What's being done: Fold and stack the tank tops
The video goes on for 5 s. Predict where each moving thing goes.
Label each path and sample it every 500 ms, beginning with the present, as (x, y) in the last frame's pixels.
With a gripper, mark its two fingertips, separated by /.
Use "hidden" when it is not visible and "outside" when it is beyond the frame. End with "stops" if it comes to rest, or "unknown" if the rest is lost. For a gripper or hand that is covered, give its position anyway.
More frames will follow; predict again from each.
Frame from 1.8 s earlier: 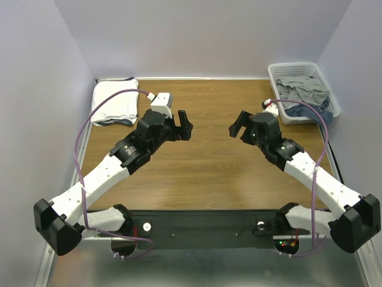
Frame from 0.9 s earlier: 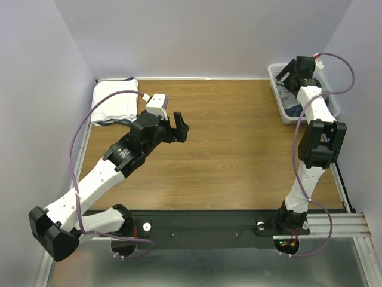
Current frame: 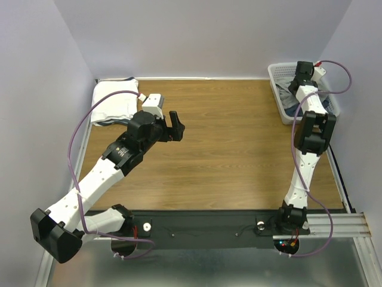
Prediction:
grey tank top: (301, 91) (298, 83) (294, 74) (230, 120) (192, 148) (192, 148) (192, 148) (192, 148) (195, 148) stops
robot's left gripper: (163, 125)/(184, 127) (163, 125)/(184, 126) (162, 124)/(182, 125) (162, 126)/(182, 124) (168, 142)/(182, 139) (188, 156)/(197, 156) (193, 152)/(200, 152) (196, 154)/(196, 154) (193, 155)/(204, 156) (200, 158)/(200, 158) (194, 115)/(194, 115)
robot's right gripper: (297, 90)/(300, 92) (316, 62)/(317, 63) (313, 29)/(313, 29) (235, 69)/(237, 69) (231, 132)/(243, 137) (220, 158)/(229, 160) (217, 157)/(223, 159) (224, 156)/(224, 156) (230, 154)/(230, 154) (230, 154)/(230, 154) (232, 151)/(232, 151)

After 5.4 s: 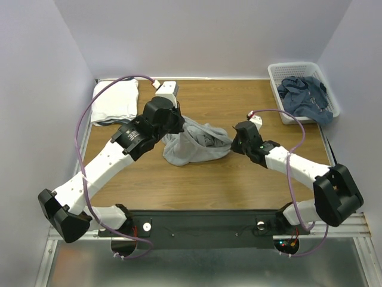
grey tank top: (193, 142) (196, 145) (196, 154) (197, 155) (197, 156) (199, 157) (202, 146) (207, 143) stops
robot's left gripper: (183, 120)/(183, 120) (214, 147)/(214, 147) (222, 167)/(232, 172) (200, 143)/(210, 145) (203, 138)/(213, 139) (205, 122)/(205, 122) (199, 106)/(199, 106) (195, 90)/(195, 90) (217, 146)/(222, 147) (213, 144)/(222, 145) (216, 136)/(217, 136)
robot's right gripper: (234, 144)/(234, 144) (233, 137)/(238, 139) (242, 156)/(249, 159) (235, 177)/(242, 180) (232, 184)/(235, 185) (238, 179)/(238, 179) (255, 153)/(255, 153) (257, 118)/(257, 118) (254, 169)/(254, 169) stops

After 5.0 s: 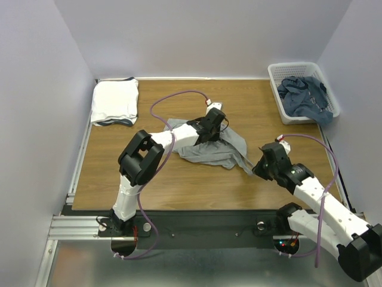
grey tank top: (209, 145) (208, 112) (211, 85) (212, 113) (208, 145) (208, 157) (208, 157) (208, 157) (208, 157) (209, 149) (213, 133)
robot's left gripper: (216, 136)/(216, 136) (205, 83)/(205, 83) (162, 46)/(162, 46) (158, 73)/(158, 73) (165, 111)/(170, 109) (189, 132)/(193, 131) (197, 138)/(203, 137) (199, 135)/(203, 135) (199, 138)/(203, 138) (199, 130)/(199, 130) (179, 77)/(179, 77)
robot's right gripper: (254, 169)/(254, 169) (262, 110)/(262, 110) (301, 35)/(301, 35) (289, 54)/(289, 54) (251, 122)/(251, 122) (247, 133)/(247, 133) (246, 133)/(246, 133) (246, 133)/(246, 133) (246, 132)/(246, 132) (250, 124)/(250, 124) (269, 92)/(269, 92)

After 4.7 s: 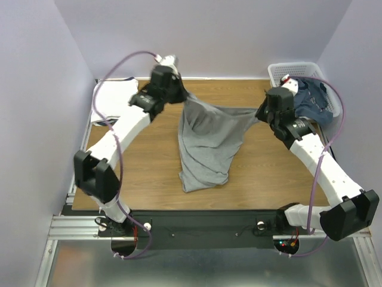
grey tank top: (210, 141) (216, 127) (228, 115) (239, 122) (211, 150) (205, 155) (205, 155) (205, 155) (205, 155) (205, 155) (206, 150)
robot's left gripper: (188, 94)/(188, 94) (182, 80)/(182, 80) (182, 84)/(182, 84) (155, 67)/(155, 67) (178, 67)/(178, 67) (164, 83)/(176, 77) (180, 160)/(191, 160) (183, 194)/(197, 199) (182, 208)/(195, 215) (180, 208)/(190, 214) (198, 196)/(198, 196)
robot's right gripper: (261, 108)/(261, 108) (276, 80)/(276, 80) (314, 49)/(314, 49) outside (251, 57)/(251, 57) (231, 77)/(246, 81) (234, 130)/(243, 132) (225, 155)/(234, 157) (228, 149)/(229, 149) (233, 132)/(233, 132) (236, 132)/(237, 132)

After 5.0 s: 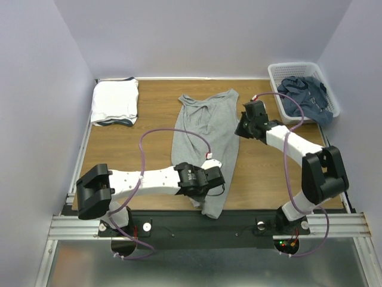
grey tank top: (207, 150) (208, 142) (207, 140) (206, 137) (206, 134) (207, 126) stops
robot's left gripper: (198, 196)/(198, 196) (190, 158)/(190, 158) (188, 134)/(188, 134) (185, 129)/(185, 129) (181, 126)/(181, 126) (169, 128)/(169, 128) (163, 130)/(166, 130) (165, 128)/(173, 127) (164, 143)/(171, 141) (165, 148)/(173, 145) (166, 141)/(173, 138)
robot's right gripper: (237, 132)/(237, 132) (226, 148)/(233, 150) (200, 179)/(213, 177) (205, 182)/(208, 181) (208, 171)/(208, 171) (244, 147)/(244, 147) (248, 154)/(250, 155) (209, 158)/(219, 155) (204, 157)/(206, 156) (212, 141)/(212, 141) (227, 107)/(227, 107)

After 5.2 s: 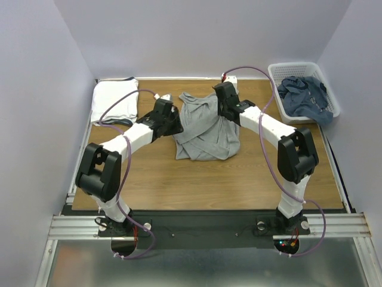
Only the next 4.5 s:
robot's left gripper: (175, 131)/(183, 129) (175, 137)/(186, 139) (186, 131)/(197, 134) (184, 136)/(194, 140) (183, 137)/(189, 139) (186, 133)/(187, 133) (183, 129)/(184, 129) (182, 116)/(182, 116) stops
robot's right gripper: (226, 108)/(226, 108) (231, 106)/(231, 106) (230, 106)/(230, 106) (229, 107)/(229, 107) (230, 107)/(230, 107) (230, 106)/(230, 106) (233, 113)/(243, 115) (238, 135)/(243, 136) (234, 144)/(242, 145) (241, 149)/(243, 149)

